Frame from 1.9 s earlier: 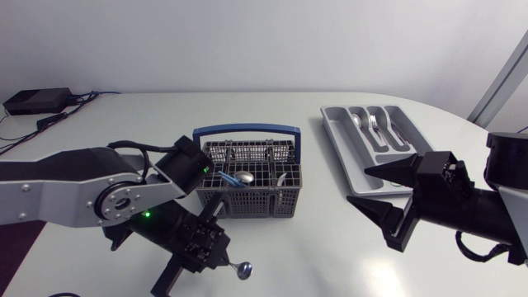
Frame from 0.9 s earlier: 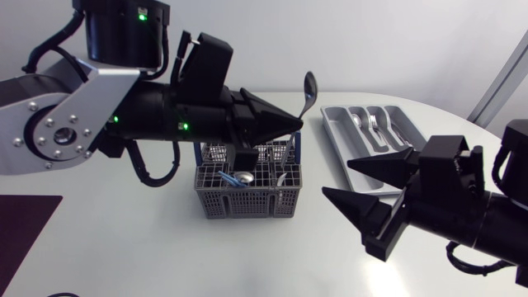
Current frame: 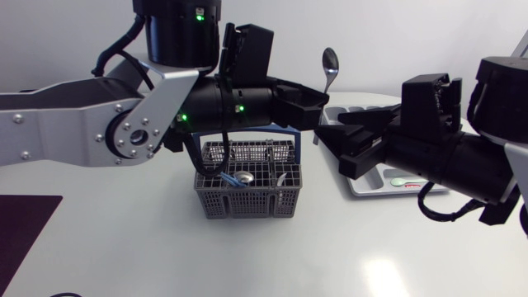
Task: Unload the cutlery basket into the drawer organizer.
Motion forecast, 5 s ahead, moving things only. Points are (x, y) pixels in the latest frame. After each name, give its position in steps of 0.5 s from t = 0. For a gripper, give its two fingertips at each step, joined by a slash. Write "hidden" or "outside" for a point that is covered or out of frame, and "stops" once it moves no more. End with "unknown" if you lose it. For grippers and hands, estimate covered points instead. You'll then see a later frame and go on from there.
metal spoon: (325, 94) (328, 93) (330, 95) (335, 98) (367, 108) (399, 131) (415, 151) (421, 163) (420, 172) (412, 182) (411, 181)
robot's left gripper: (327, 107)/(329, 108) (331, 107)/(332, 107) (334, 109)/(336, 109) (329, 107)/(345, 112) (315, 100)/(359, 125) (269, 124)/(297, 159) (235, 133)/(256, 171) (230, 145)/(246, 188) (230, 148)/(244, 192) (232, 151)/(246, 195) (223, 149)/(233, 198)
robot's right gripper: (312, 129)/(338, 118) (318, 124)/(327, 120) (320, 125)/(320, 125) (319, 129)/(319, 129) (357, 140)/(357, 140) (397, 159)/(397, 159) (417, 171)/(417, 171) (424, 179)/(424, 179) (432, 176)/(432, 176) (421, 187)/(418, 168) (424, 160)/(428, 130)

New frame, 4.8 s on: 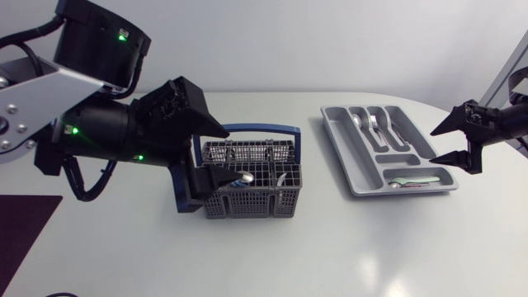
blue chopstick: (236, 186) (236, 186) (236, 186) (236, 186) (237, 186) (238, 185) (239, 184) (235, 173) (229, 156) (228, 138) (250, 139)
blue chopstick: (239, 183) (239, 183) (239, 183) (239, 183) (241, 183) (243, 183) (245, 182) (242, 172) (237, 156) (237, 138) (259, 138)
robot's left gripper: (228, 142)/(242, 189) (205, 155)/(212, 204) (209, 162)/(216, 207) (228, 169)/(234, 204) (233, 179)/(237, 198) (239, 188)/(241, 195) (242, 186)/(243, 189) (239, 171)/(240, 173) (234, 148)/(234, 150) (230, 140)/(231, 142) (260, 146)/(261, 149)
robot's right gripper: (427, 165)/(429, 137) (399, 170)/(404, 139) (373, 195)/(379, 162) (369, 204)/(375, 170) (367, 208)/(374, 174) (369, 211)/(377, 177) (372, 212)/(380, 178) (373, 215)/(381, 179) (374, 211)/(383, 173) (369, 198)/(375, 156) (343, 201)/(341, 158)

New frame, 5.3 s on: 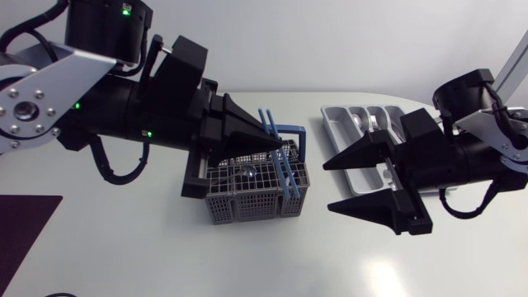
blue chopstick: (275, 154) (285, 156) (293, 157) (292, 156) (290, 155) (292, 164) (299, 173) (320, 160) (341, 147) (361, 134) (357, 140)
blue chopstick: (283, 154) (294, 156) (302, 157) (301, 156) (298, 155) (300, 167) (308, 177) (327, 163) (346, 150) (365, 137) (360, 145)
robot's left gripper: (282, 153)/(282, 156) (297, 156)/(298, 158) (301, 156)/(302, 158) (299, 154)/(299, 156) (295, 148)/(297, 156) (283, 125)/(293, 164) (270, 111)/(280, 154) (249, 92)/(259, 133) (235, 100)/(247, 140) (232, 114)/(247, 157) (238, 125)/(254, 171)
robot's right gripper: (325, 210)/(321, 168) (305, 205)/(302, 167) (297, 192)/(295, 171) (290, 189)/(290, 185) (290, 186)/(290, 184) (289, 193)/(289, 192) (303, 199)/(303, 198) (330, 201)/(330, 200) (364, 176)/(365, 176) (361, 150)/(362, 150) (355, 155)/(356, 155)

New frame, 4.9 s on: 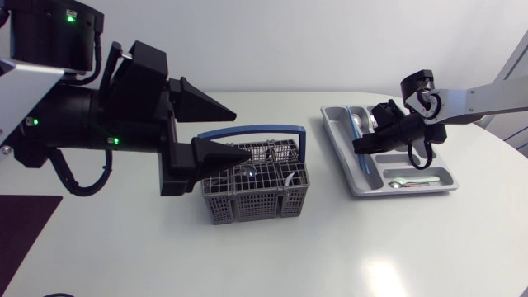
blue chopstick: (357, 139) (356, 146) (345, 155) stops
blue chopstick: (361, 144) (357, 150) (361, 163) stops
robot's left gripper: (237, 125)/(253, 170) (241, 130)/(256, 177) (240, 134)/(255, 182) (237, 155)/(247, 207) (246, 166)/(248, 217) (261, 150)/(241, 196) (261, 164)/(236, 199) (260, 159)/(240, 185) (256, 167)/(243, 183) (247, 172)/(244, 176) (248, 174)/(247, 176)
robot's right gripper: (356, 153)/(356, 153) (353, 158)/(356, 158) (349, 154)/(364, 153) (347, 142)/(366, 129) (338, 185)/(355, 162) (338, 197)/(353, 172) (337, 208)/(352, 182) (337, 208)/(351, 182) stops

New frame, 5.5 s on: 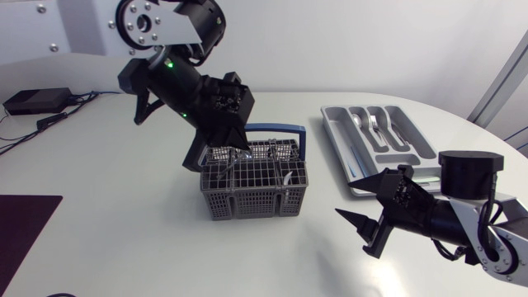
metal spoon: (232, 165) (229, 160) (227, 153) (234, 127) (275, 121) (288, 121) (301, 121) (314, 120) (331, 129) (349, 138) (370, 155)
robot's left gripper: (245, 155)/(244, 156) (235, 145)/(235, 147) (228, 139)/(228, 141) (232, 112)/(233, 113) (265, 106)/(267, 108) (293, 98)/(295, 99) (301, 108)/(303, 109) (302, 107)/(304, 108) (302, 107)/(304, 108) (274, 84)/(307, 98) (251, 96)/(286, 119)
robot's right gripper: (334, 212)/(348, 186) (319, 220)/(332, 192) (300, 213)/(313, 185) (298, 194)/(313, 169) (301, 144)/(327, 121) (300, 125)/(328, 105) (305, 119)/(325, 105) (303, 124)/(315, 115) (309, 120)/(310, 119) (309, 142)/(309, 141) (366, 153)/(366, 153)

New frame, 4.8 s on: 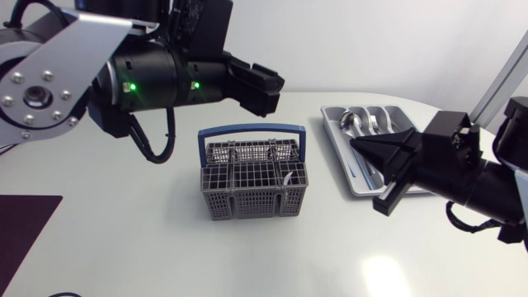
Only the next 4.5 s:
metal spoon: (360, 144) (384, 172) (408, 173) (418, 179) (414, 176) (411, 176) stops
robot's left gripper: (250, 77)/(288, 95) (272, 137)/(302, 168) (275, 165)/(299, 195) (274, 160)/(298, 190) (274, 161)/(298, 191) (271, 161)/(294, 190) (273, 164)/(294, 192) (279, 170)/(290, 184) (285, 176)/(287, 178) (289, 164)/(290, 165)
robot's right gripper: (350, 142)/(350, 142) (377, 172)/(377, 172) (401, 176)/(401, 176) (409, 180)/(409, 180) (408, 178)/(407, 177) (409, 175)/(409, 150) (406, 191)/(410, 157) (407, 205)/(412, 168) (408, 206)/(414, 169) (406, 212)/(413, 173)

